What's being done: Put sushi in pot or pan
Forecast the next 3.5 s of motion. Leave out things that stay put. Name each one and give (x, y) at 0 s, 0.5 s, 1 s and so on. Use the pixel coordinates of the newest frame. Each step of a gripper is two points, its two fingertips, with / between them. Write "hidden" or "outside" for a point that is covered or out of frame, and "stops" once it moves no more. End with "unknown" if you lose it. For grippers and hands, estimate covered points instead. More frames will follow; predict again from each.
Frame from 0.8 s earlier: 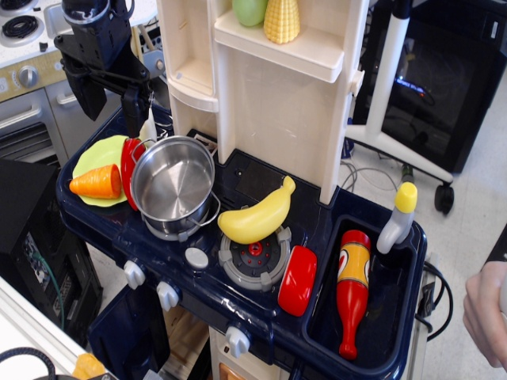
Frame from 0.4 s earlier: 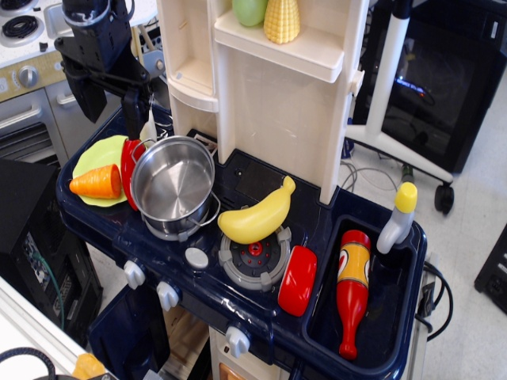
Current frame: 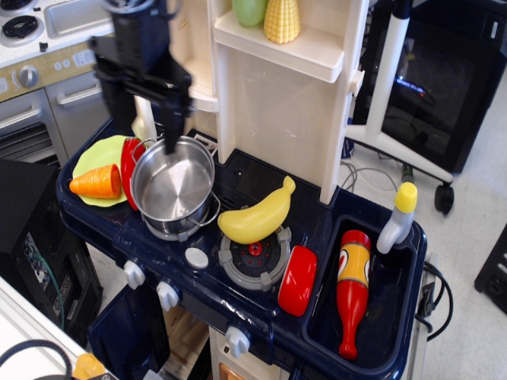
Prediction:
red toy sushi: (298, 280) (298, 280) (298, 280) (298, 280) (298, 280) (290, 271) (250, 226) (210, 181)
black robot gripper: (124, 133)/(170, 154) (207, 154)/(261, 177) (253, 210)/(310, 235) (285, 261)/(339, 287) (283, 288)/(333, 317) (267, 280)/(317, 306) (228, 239)/(272, 260) (189, 198)/(227, 215)

